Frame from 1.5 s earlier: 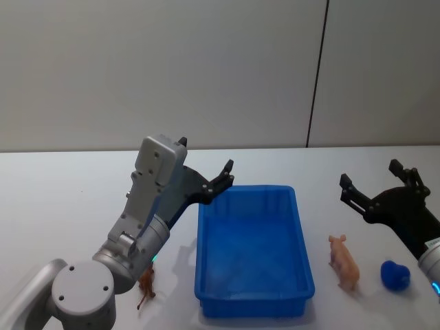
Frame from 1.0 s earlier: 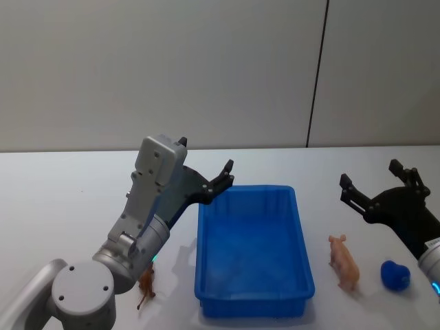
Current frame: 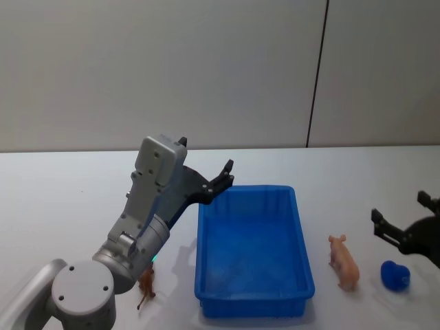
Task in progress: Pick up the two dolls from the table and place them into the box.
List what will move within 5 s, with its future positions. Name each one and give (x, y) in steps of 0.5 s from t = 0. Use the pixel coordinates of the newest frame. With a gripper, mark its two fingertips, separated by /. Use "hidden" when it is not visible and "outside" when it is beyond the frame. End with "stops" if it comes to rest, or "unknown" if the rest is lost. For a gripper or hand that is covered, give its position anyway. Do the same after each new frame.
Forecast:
blue rubber duck: (395, 276) (395, 276) (395, 276) (394, 276) (393, 275) (386, 244) (353, 216) (297, 232) (234, 283) (229, 283) (227, 283)
robot's right gripper: (375, 217)/(418, 199) (387, 257)/(427, 238) (389, 282)/(427, 263) (382, 290)/(413, 274) (382, 286)/(401, 276) (378, 256)/(393, 248) (346, 221)/(358, 213) (294, 230)/(302, 223) (260, 246)/(279, 223) (267, 243)/(297, 212) (303, 244)/(336, 216)

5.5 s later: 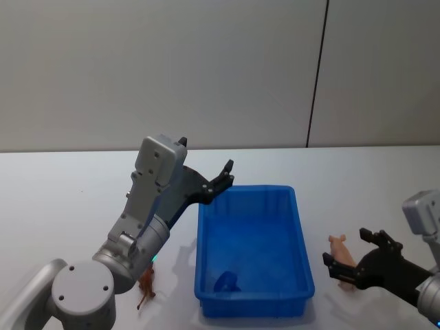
pink toy pig: (344, 263) (344, 263) (344, 263) (335, 237) (325, 212) (316, 186) (289, 224) (262, 263) (252, 278) stops
robot's left gripper: (185, 139)/(228, 161) (185, 139)/(228, 161) (185, 139)/(228, 161) (185, 139)/(228, 161) (185, 139)/(228, 161) (185, 139)/(228, 161) (185, 139)/(228, 161) (185, 139)/(228, 161) (185, 139)/(228, 161) (176, 144)/(220, 165) (139, 182)/(186, 197)
robot's right gripper: (327, 260)/(361, 236) (330, 278)/(364, 257) (329, 281)/(356, 265) (339, 270)/(353, 263) (341, 233)/(355, 226) (314, 204)/(327, 195) (267, 226)/(284, 211) (260, 238)/(290, 211) (299, 246)/(332, 221) (317, 254)/(351, 228) (322, 256)/(356, 230)

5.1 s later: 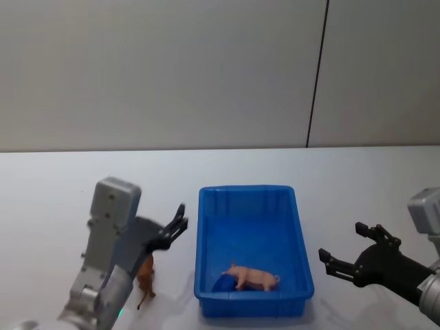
brown toy lion: (144, 265) (144, 265) (144, 265) (144, 265) (143, 263) (145, 262) (150, 251) (163, 225) (201, 198) (235, 210) (247, 243)
robot's left gripper: (132, 194)/(179, 207) (110, 242)/(156, 253) (106, 268)/(150, 279) (106, 270)/(148, 280) (115, 260)/(156, 271) (130, 257)/(161, 266) (142, 256)/(160, 262) (156, 224)/(172, 230) (196, 191)/(212, 199) (222, 186)/(249, 202) (213, 174)/(253, 197)

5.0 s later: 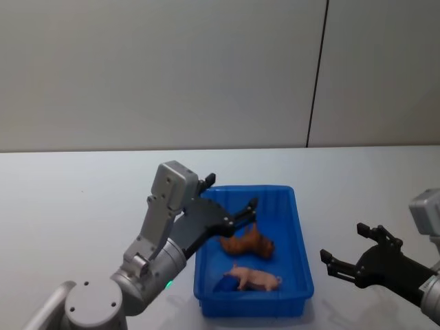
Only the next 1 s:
robot's left gripper: (213, 174)/(253, 197) (177, 163)/(219, 185) (161, 159)/(205, 181)

